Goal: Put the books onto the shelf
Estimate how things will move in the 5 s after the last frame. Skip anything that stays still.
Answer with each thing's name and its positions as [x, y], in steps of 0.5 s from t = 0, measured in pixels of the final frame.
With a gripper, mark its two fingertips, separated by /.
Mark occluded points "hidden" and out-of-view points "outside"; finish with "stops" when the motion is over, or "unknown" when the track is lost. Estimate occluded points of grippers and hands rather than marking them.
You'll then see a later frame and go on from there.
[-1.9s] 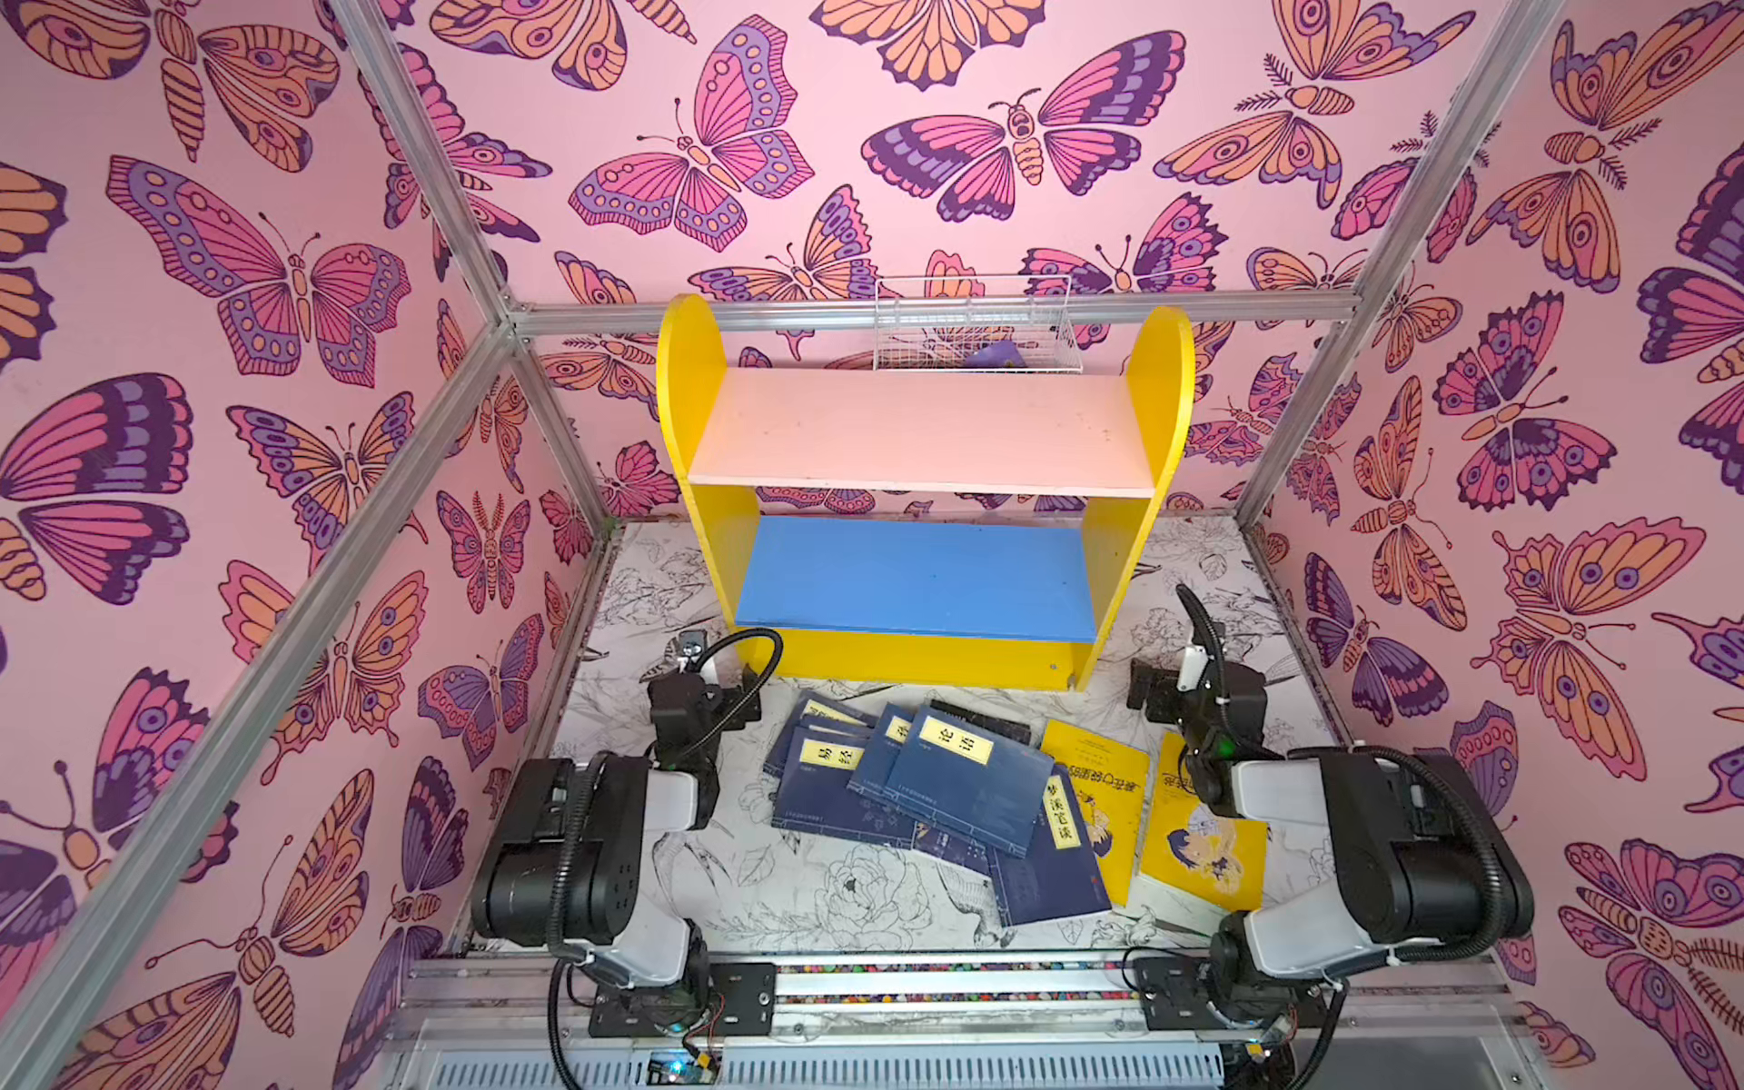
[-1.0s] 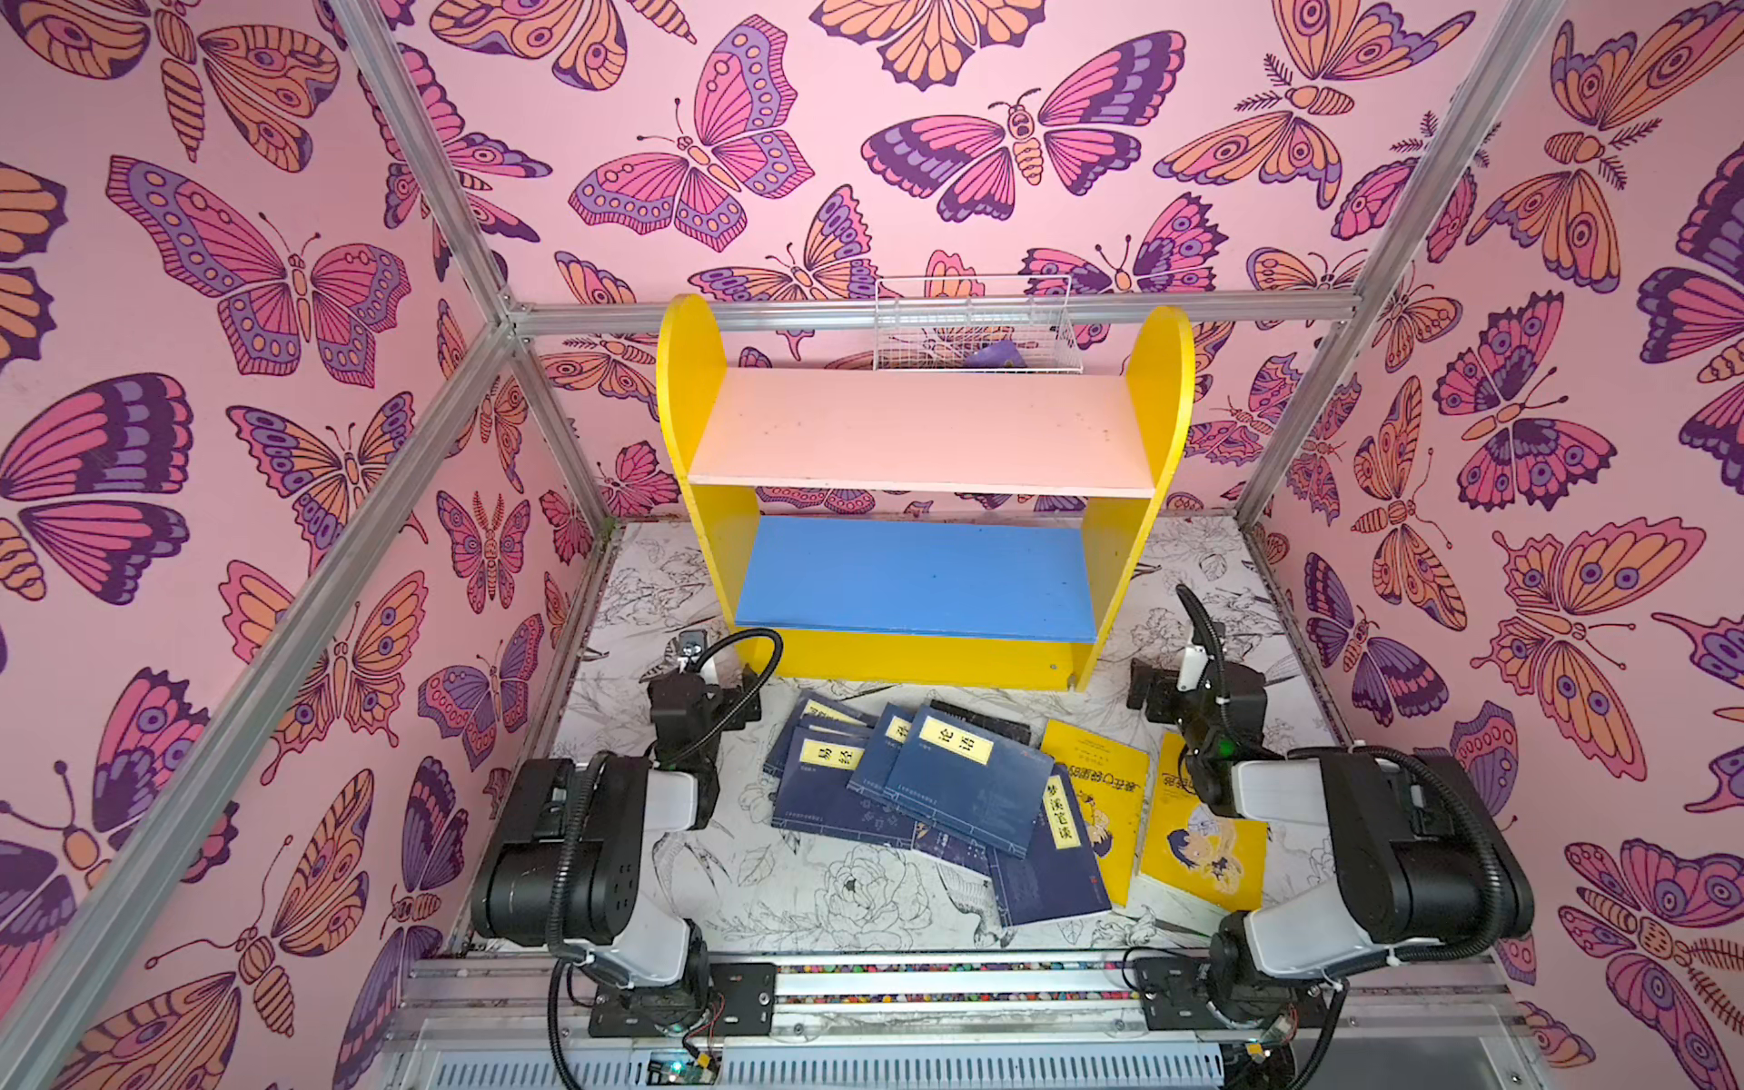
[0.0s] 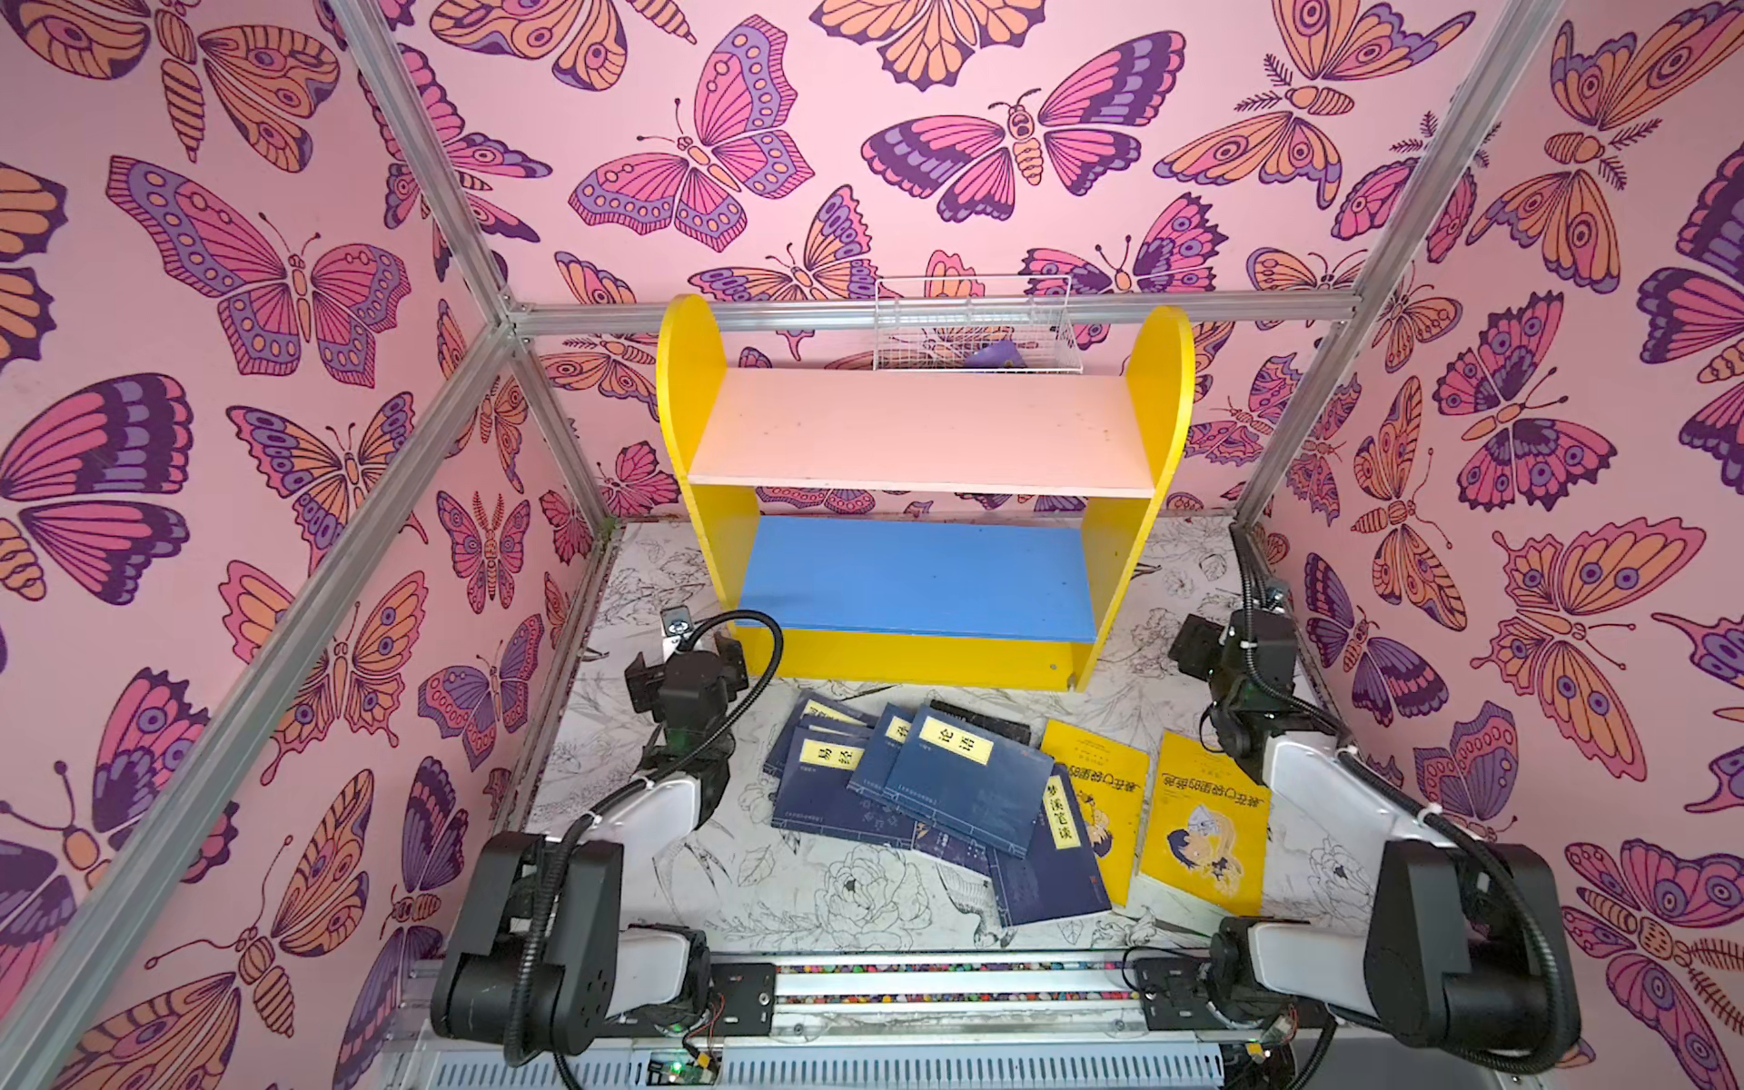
blue book with short title: [967, 777] [967, 777] [967, 777] [967, 777] [967, 777] [968, 777] [970, 777] [965, 766] [957, 753] [959, 721] [910, 610]
left gripper: [643, 668]/[736, 657] [662, 703]/[768, 687] [813, 746]/[861, 758] [859, 743]/[881, 781] [901, 745]/[903, 796] [923, 752]/[919, 799] [917, 752]/[910, 801] [916, 752]/[907, 801] [913, 752]/[905, 801] [887, 747]/[881, 799] [720, 782]/[762, 839]
right gripper: [1174, 651]/[1191, 627] [1115, 692]/[1128, 665] [1095, 639]/[1105, 613] [1101, 593]/[1112, 570] [1108, 602]/[1119, 580] [1058, 737]/[1066, 720] [1033, 783]/[1027, 767] [1023, 771]/[1016, 758] [1015, 748]/[1010, 740] [1016, 723]/[1013, 715] [967, 625]/[964, 617]

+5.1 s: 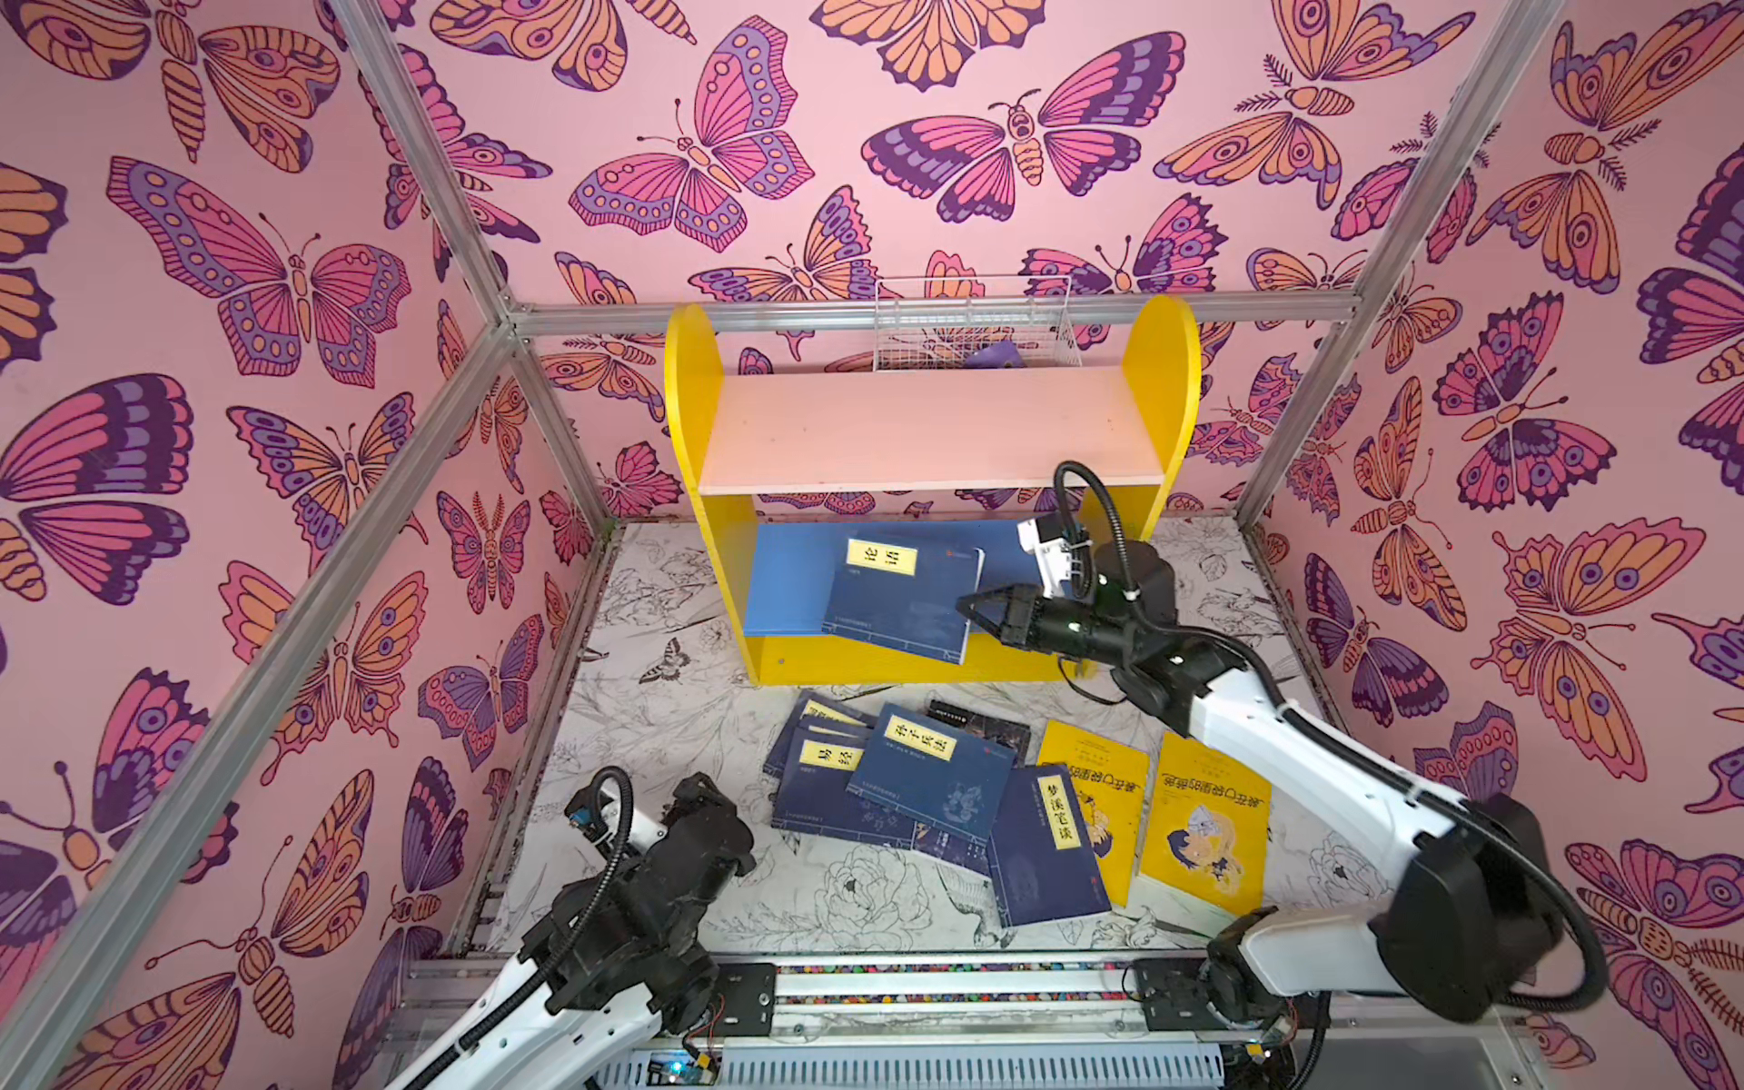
blue book with short title: [902, 594] [834, 574] [816, 580] stops
left gripper: [695, 788]/[744, 845] [699, 797]/[758, 852] [702, 798]/[762, 853] [710, 794]/[770, 849] [715, 789]/[774, 843] [717, 788]/[774, 839] [717, 788]/[774, 839] [756, 777]/[800, 827] [856, 749]/[867, 796] [888, 755]/[886, 801] [886, 752]/[883, 796]
right gripper: [959, 610]/[956, 602] [889, 583]/[886, 575] [871, 584]/[868, 576] [873, 587]/[869, 572] [885, 617]/[879, 598] [882, 652]/[868, 636] [873, 641]/[859, 625] [899, 677]/[886, 659] [981, 774]/[967, 755] [981, 804]/[976, 788] [973, 768]/[967, 758]

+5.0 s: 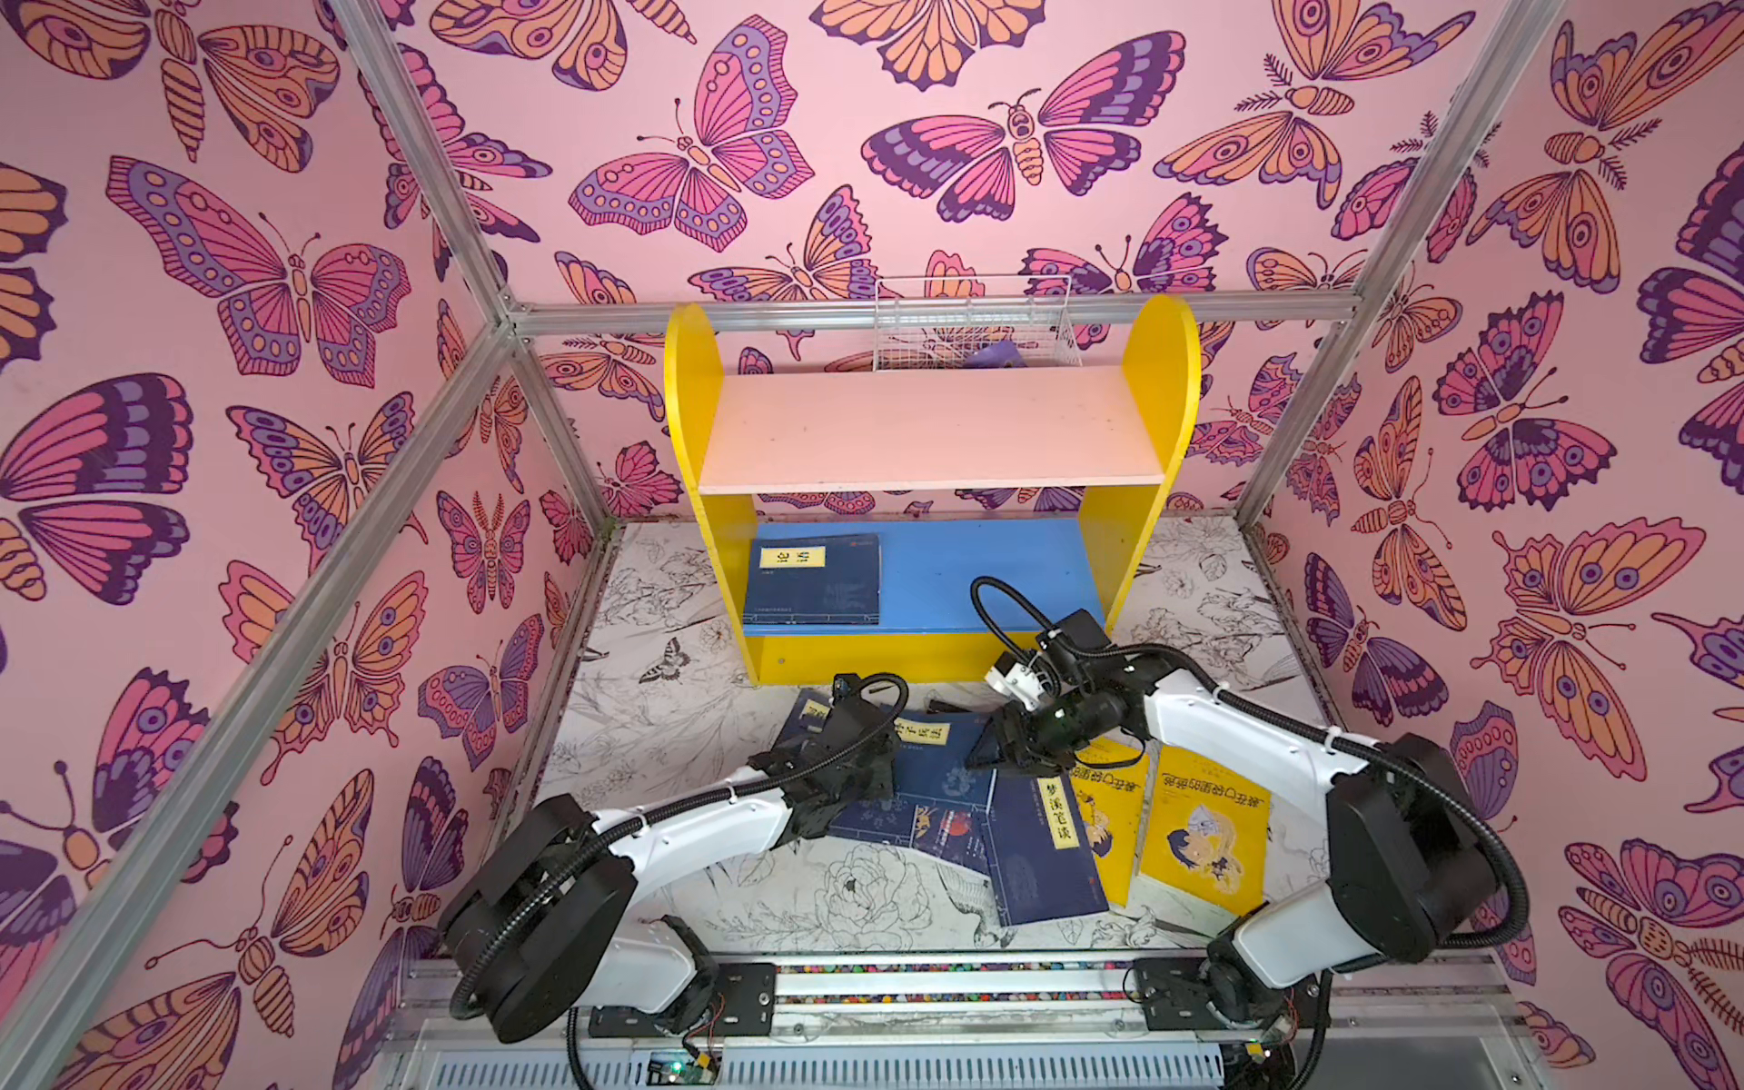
blue book with long title: [929, 755] [924, 738] [919, 734] [925, 669] [874, 601] [824, 551] [816, 565] [812, 571] stops
left gripper: [886, 752]/[883, 796] [883, 752]/[880, 796] [881, 759]/[880, 796] [786, 751]/[805, 786] [754, 772]/[777, 806] [738, 793]/[763, 826] stops
right gripper: [973, 768]/[967, 758] [973, 719]/[967, 708] [966, 717]/[960, 708] [976, 662]/[971, 652] [929, 603]/[923, 592] [880, 558]/[875, 548] [868, 571]/[863, 562] [864, 574]/[859, 565] [867, 583]/[861, 572] [868, 598]/[860, 583] [869, 613]/[859, 594]

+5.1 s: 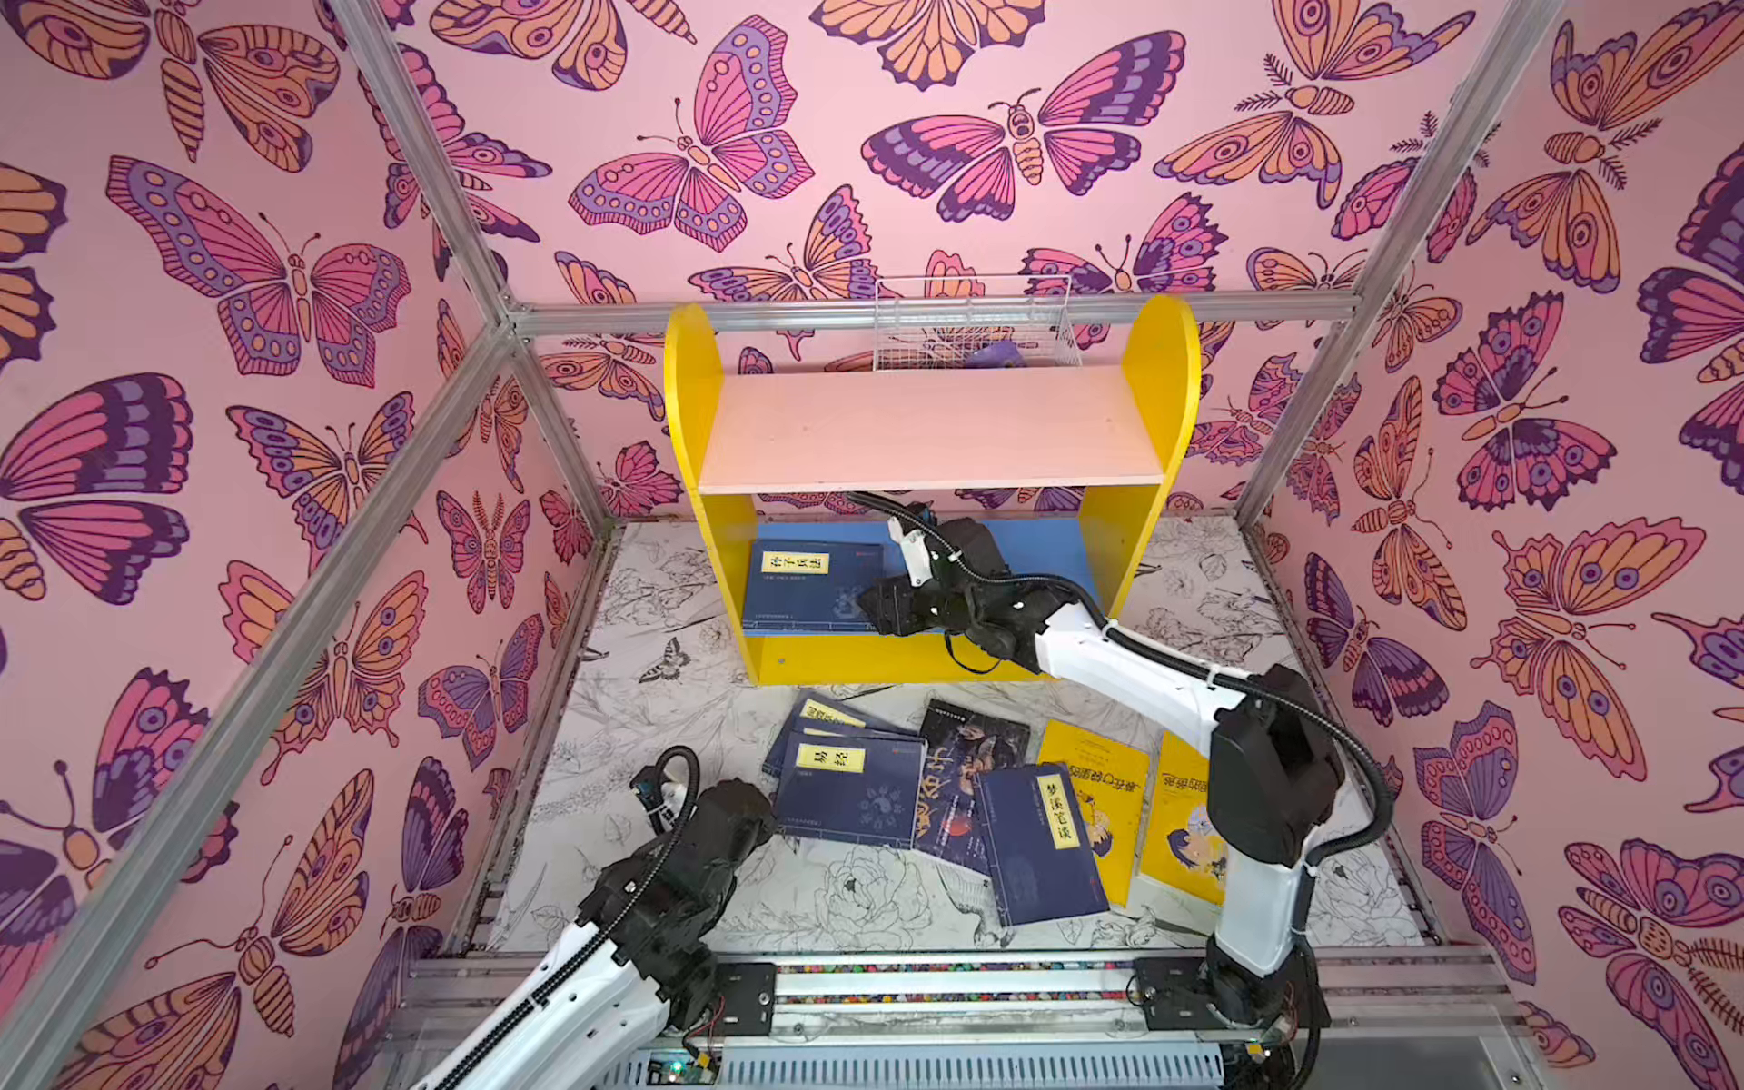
left gripper: [744, 790]/[771, 823] [744, 789]/[771, 821] [744, 788]/[771, 820] [744, 788]/[771, 820] [744, 788]/[771, 820] [744, 788]/[771, 820] [744, 788]/[771, 820] [758, 782]/[783, 819] [778, 773]/[800, 818] [796, 765]/[812, 811] [805, 754]/[817, 800]
right gripper: [869, 616]/[858, 597] [874, 638]/[862, 621] [875, 649]/[861, 633] [869, 643]/[854, 627] [864, 638]/[848, 621] [864, 637]/[850, 621] [867, 632]/[853, 616] [892, 687]/[877, 670] [930, 768]/[914, 752] [923, 800]/[912, 787] [909, 784]/[901, 773]

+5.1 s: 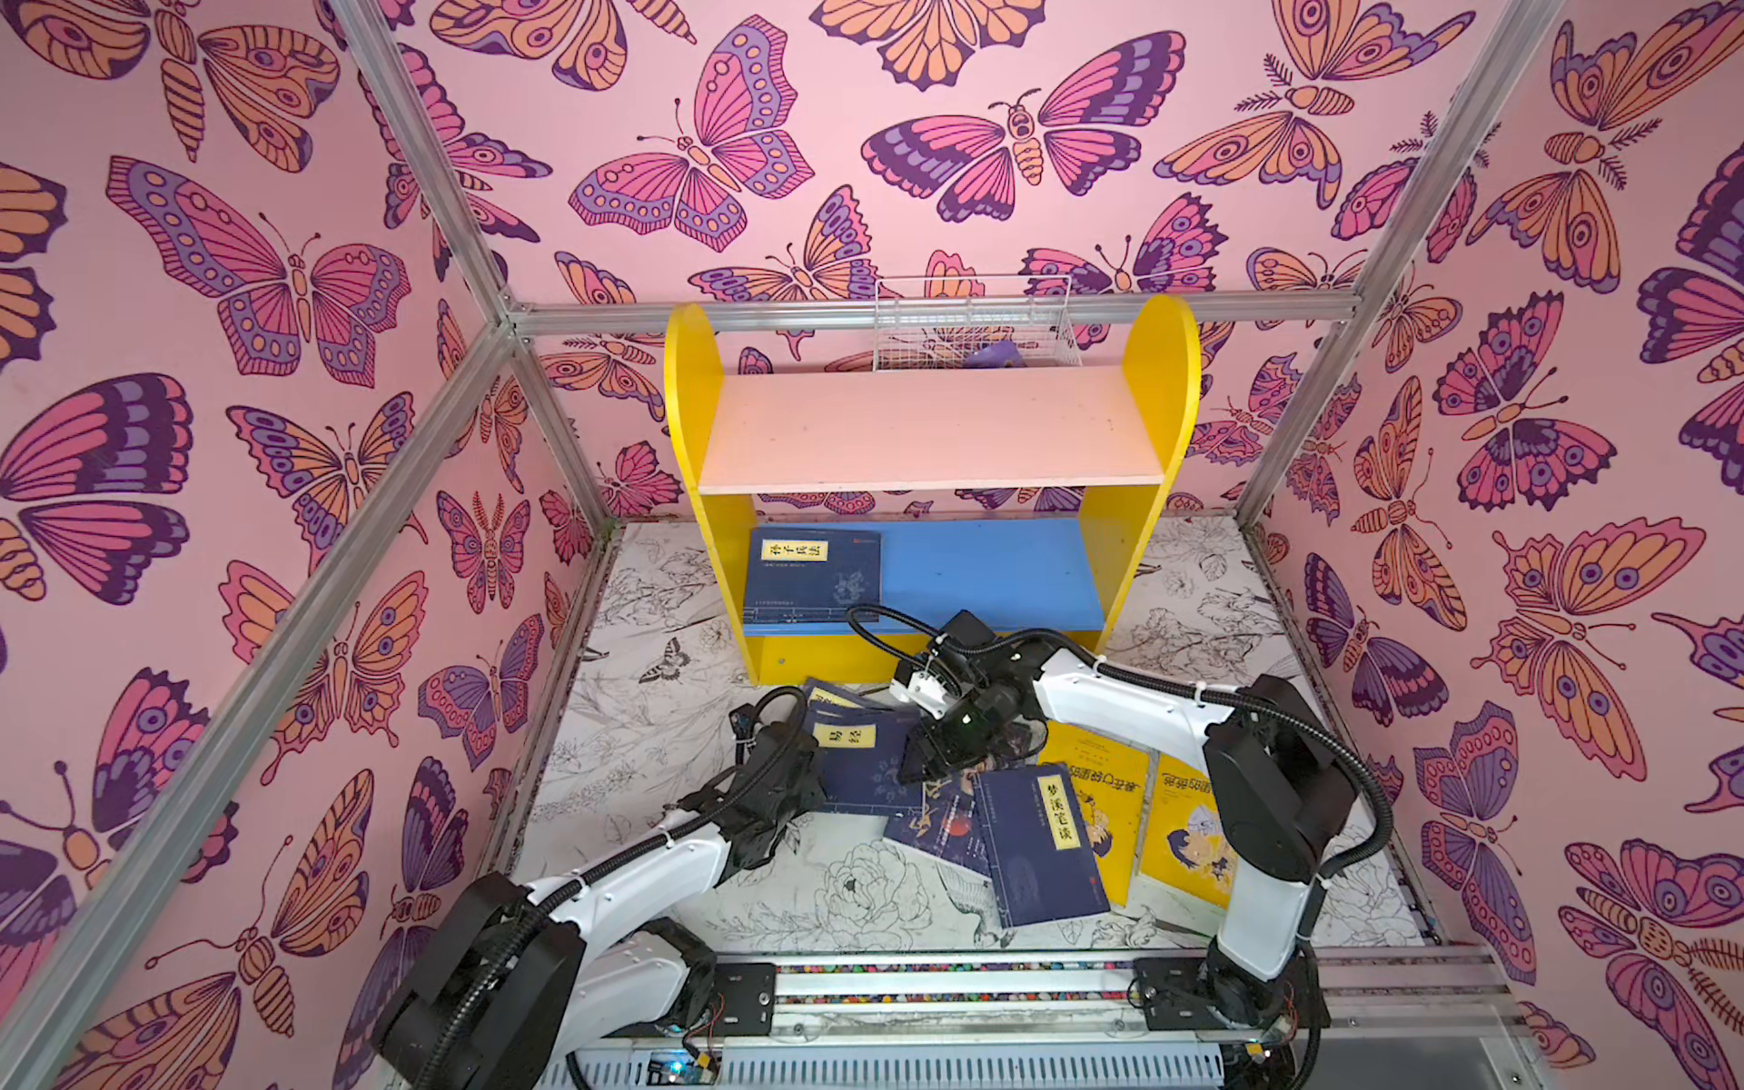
navy book with flower print: [858, 760] [856, 744] [861, 695] [853, 598] [815, 557] stops
left gripper: [807, 752]/[818, 798] [809, 749]/[823, 796] [784, 762]/[802, 802] [752, 778]/[776, 808] stops
right gripper: [907, 782]/[899, 771] [905, 747]/[897, 736] [917, 703]/[910, 692] [907, 619]/[901, 609] [867, 578]/[862, 570] [862, 580]/[857, 572] [863, 580]/[857, 572] [864, 579]/[859, 571] [866, 578]/[861, 570] [871, 590]/[864, 579] [877, 606]/[868, 593]

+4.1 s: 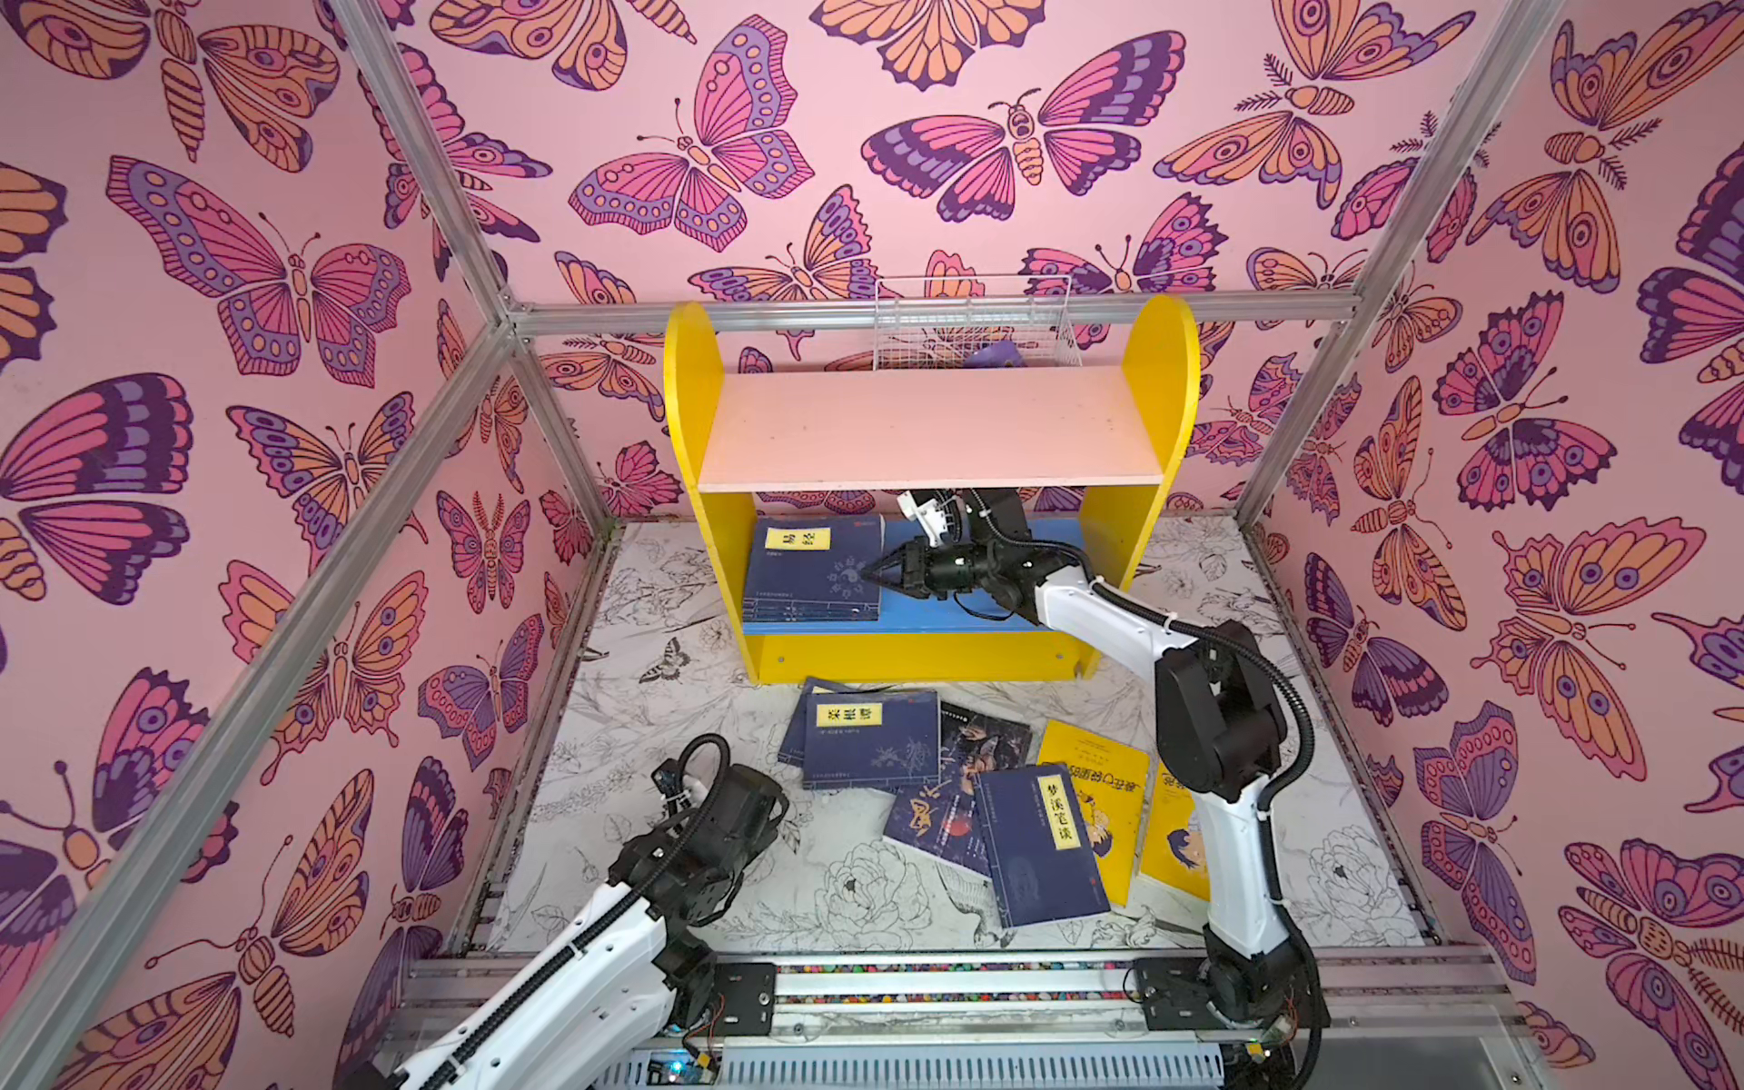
left gripper: [758, 777]/[782, 807] [758, 777]/[782, 807] [758, 777]/[782, 807] [758, 777]/[782, 807] [758, 777]/[782, 807] [758, 777]/[782, 807] [758, 777]/[782, 807] [758, 777]/[782, 807] [765, 772]/[786, 808] [900, 760]/[899, 809] [991, 761]/[973, 810]
right gripper: [867, 578]/[861, 570] [872, 594]/[865, 583] [878, 611]/[869, 597] [880, 628]/[868, 612] [872, 635]/[858, 618] [874, 630]/[861, 616] [877, 629]/[863, 614] [880, 636]/[867, 620] [907, 651]/[894, 633] [1020, 769]/[1008, 747] [1053, 825]/[1042, 808]

